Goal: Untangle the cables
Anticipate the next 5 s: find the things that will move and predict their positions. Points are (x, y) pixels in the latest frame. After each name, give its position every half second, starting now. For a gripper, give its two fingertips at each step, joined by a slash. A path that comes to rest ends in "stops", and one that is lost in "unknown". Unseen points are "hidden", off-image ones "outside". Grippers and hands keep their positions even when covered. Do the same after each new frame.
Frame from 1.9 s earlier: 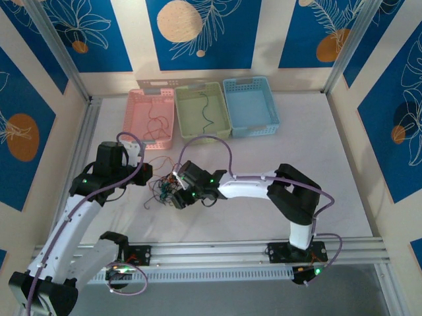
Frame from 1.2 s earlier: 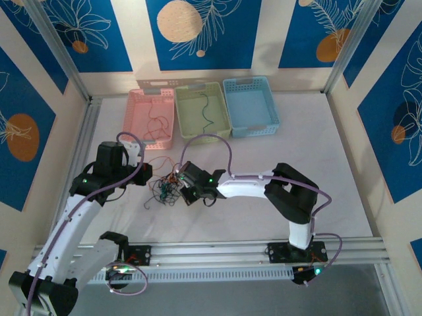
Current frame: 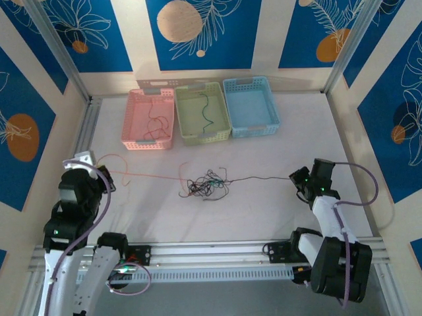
orange cable: (142, 173) (129, 160) (116, 146) (112, 141) (146, 170) (167, 188) (168, 188) (169, 188) (170, 188) (167, 187) (165, 185)
thin black cable: (210, 187) (211, 183) (212, 180) (213, 179) (218, 189) (221, 195) (221, 195) (221, 194) (223, 193) stops
tangled black cables: (212, 184) (213, 180) (214, 177) (216, 176) (220, 185) (222, 190) (220, 191) (220, 190) (223, 188) stops
green cable: (213, 184) (215, 181) (217, 178) (219, 177) (223, 187) (225, 192) (225, 192) (225, 192) (226, 190) stops
robot's left gripper: (101, 166)/(102, 166) (70, 150)/(70, 149) (31, 108)/(32, 107) (14, 98)/(16, 98) (100, 125)/(101, 125) (135, 162)/(136, 162) (136, 165)/(137, 164) (133, 165)/(139, 165) (138, 159)/(153, 159) (193, 196)/(205, 205) (202, 203)/(210, 208)
robot's right gripper: (296, 175)/(296, 176) (297, 177)/(297, 177) (297, 177)/(297, 177) (296, 177)/(296, 178) (295, 178)/(295, 178) (286, 169)/(295, 180) (249, 165)/(261, 170) (242, 176)/(244, 177) (246, 175)/(247, 175) stops

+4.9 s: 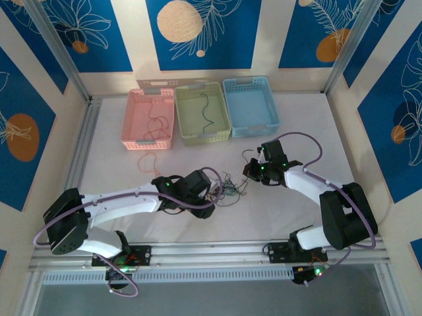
orange cable: (165, 186) (164, 183) (150, 172) (139, 171) (136, 118) (143, 97) (144, 99) (146, 125) stops
robot's left gripper: (200, 202)/(210, 210) (201, 202)/(201, 202) (142, 160)/(143, 160) (130, 124)/(131, 124) (105, 57)/(106, 57) (119, 17)/(120, 18) (118, 34)/(119, 34) (142, 102)/(143, 102) (145, 124)/(157, 122) (156, 138)/(170, 137) (191, 200)/(203, 206)

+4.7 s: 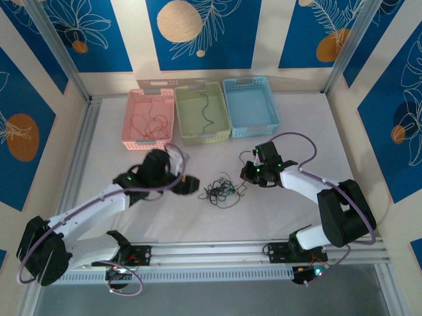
thin black cable: (223, 193) (223, 193) (223, 193) (223, 193) (206, 184) (189, 176) (207, 190) (210, 193) stops
tangled black cables: (222, 188) (222, 188) (222, 188) (222, 188) (201, 179) (182, 174) (201, 188) stops
green cable: (226, 190) (226, 190) (226, 190) (226, 190) (208, 179) (191, 174) (209, 190) (210, 193) stops
robot's left gripper: (187, 178)/(199, 182) (196, 197)/(208, 203) (199, 195)/(206, 199) (200, 192)/(201, 192) (154, 167)/(155, 168) (125, 169)/(125, 169) (161, 179)/(161, 179) (171, 184)/(171, 184) stops
robot's right gripper: (242, 176)/(242, 176) (242, 175)/(242, 175) (242, 175)/(242, 175) (242, 174)/(242, 175) (242, 174)/(242, 174) (226, 165)/(226, 165) (242, 171)/(246, 173) (239, 174)/(247, 177) (217, 176)/(223, 176) (208, 181)/(217, 180) (207, 181)/(217, 180)

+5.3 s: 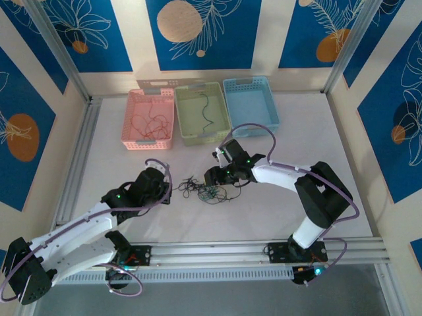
thin black cable: (210, 193) (210, 193) (210, 193) (210, 193) (209, 191) (207, 188) (205, 184) (206, 182) (209, 182) (212, 181) (251, 179)
tangled black cables: (201, 188) (201, 188) (201, 188) (201, 188) (200, 188) (196, 187) (192, 187) (182, 187) (167, 188) (152, 189) (138, 194)
green cable: (210, 193) (210, 193) (210, 193) (210, 193) (208, 192) (203, 191) (198, 189) (188, 189) (174, 190) (160, 191) (141, 193)
robot's left gripper: (169, 185)/(169, 186) (169, 186)/(169, 187) (169, 187)/(169, 187) (169, 187)/(170, 187) (169, 187)/(170, 187) (168, 187)/(168, 187) (156, 183)/(157, 183) (106, 172)/(107, 172) (75, 176)/(75, 176) (69, 171)/(69, 170) (80, 168)/(81, 168)
robot's right gripper: (207, 181)/(216, 180) (205, 183)/(214, 181) (206, 183)/(212, 182) (205, 183)/(212, 182) (205, 184)/(210, 183) (208, 183)/(209, 183) (221, 178)/(221, 178) (238, 171)/(238, 171) (253, 174)/(253, 174) (259, 174)/(259, 174) (291, 160)/(291, 160)

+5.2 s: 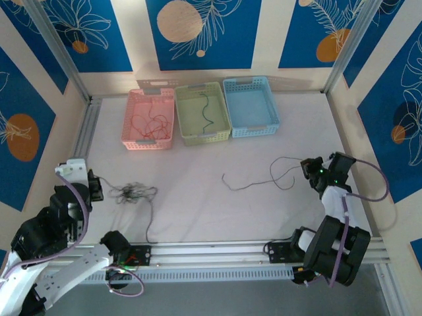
thin black cable: (270, 178) (268, 166) (256, 137) (251, 95) (248, 83) (246, 84) (248, 100) (250, 118) stops
tangled black cables: (133, 196) (102, 202) (109, 207) (125, 207) (129, 205) (130, 205) (131, 204) (132, 204) (133, 205) (168, 195) (221, 186)
green cable: (133, 194) (98, 205) (106, 210) (124, 211) (128, 210) (128, 210) (129, 210) (130, 209) (131, 210) (167, 198) (225, 187)
robot's left gripper: (85, 167)/(86, 167) (94, 168)/(95, 168) (112, 168)/(113, 168) (118, 169)/(119, 169) (120, 169)/(121, 169) (121, 169)/(122, 169) (122, 169)/(123, 169) (125, 169)/(125, 169) (128, 170)/(129, 170) (169, 152)/(169, 152) (181, 175)/(182, 175)
robot's right gripper: (302, 163)/(302, 163) (281, 165)/(281, 165) (269, 104)/(269, 104) (269, 58)/(269, 58) (266, 39)/(266, 40) (264, 43)/(264, 43) (256, 77)/(256, 77) (251, 90)/(259, 94) (252, 130)/(259, 133) (254, 175)/(260, 178) (258, 173)/(263, 175)

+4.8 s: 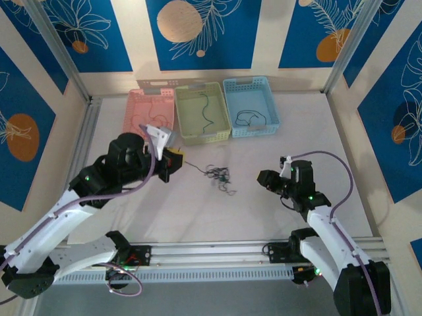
tangled black cables: (218, 176) (227, 201) (214, 200) (189, 184) (179, 179) (175, 177) stops
green cable: (221, 178) (230, 201) (217, 201) (193, 188) (185, 180) stops
robot's left gripper: (185, 155)/(185, 155) (176, 196)/(177, 196) (176, 190)/(176, 190) (159, 134)/(159, 134) (161, 172)/(161, 172) (142, 173)/(157, 170) (145, 176)/(159, 174) stops
robot's right gripper: (258, 175)/(263, 178) (256, 174)/(262, 176) (232, 182)/(239, 182) (237, 182)/(245, 182) (222, 184)/(229, 183) (185, 174)/(192, 173) (180, 159)/(188, 159) (179, 160)/(186, 159) (179, 163)/(187, 161) (178, 161)/(185, 159) (176, 164)/(183, 161)

